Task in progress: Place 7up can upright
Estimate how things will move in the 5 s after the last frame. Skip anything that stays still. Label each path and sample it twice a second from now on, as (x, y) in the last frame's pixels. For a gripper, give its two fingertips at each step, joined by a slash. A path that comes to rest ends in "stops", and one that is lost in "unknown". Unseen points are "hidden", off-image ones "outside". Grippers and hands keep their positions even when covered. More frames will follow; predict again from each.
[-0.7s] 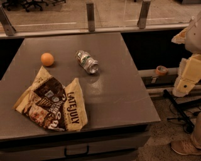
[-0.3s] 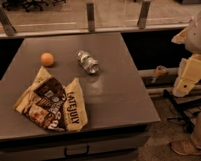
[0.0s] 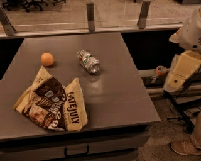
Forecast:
silver 7up can: (88, 62) (88, 62) (88, 62) (88, 62) (88, 62) (88, 62) (88, 62) (88, 62) (87, 62) (86, 61) (84, 57)
robot gripper with yellow fingers: (168, 90)/(170, 40) (133, 78)/(146, 40) (120, 74)/(138, 40) (112, 72)/(134, 40) (93, 70)/(120, 42) (74, 68)/(107, 43) (67, 66)/(101, 44) (68, 66)/(97, 47) (74, 68)/(91, 55) (75, 66)/(88, 55) (72, 60)/(84, 50)

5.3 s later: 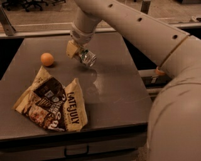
silver 7up can: (83, 55) (79, 51) (80, 52) (79, 54) (80, 55) (81, 56) (81, 59) (84, 62) (84, 64) (86, 64) (87, 64)
robot gripper with yellow fingers: (70, 57)/(82, 47) (67, 50)/(75, 41) (69, 51)/(73, 41) (69, 54)/(72, 41) (70, 56)/(73, 42) (70, 58)/(75, 43) (71, 60)/(76, 45) (73, 62)/(79, 48) (74, 64)/(79, 50) (88, 66)/(96, 44) (103, 67)/(114, 39)

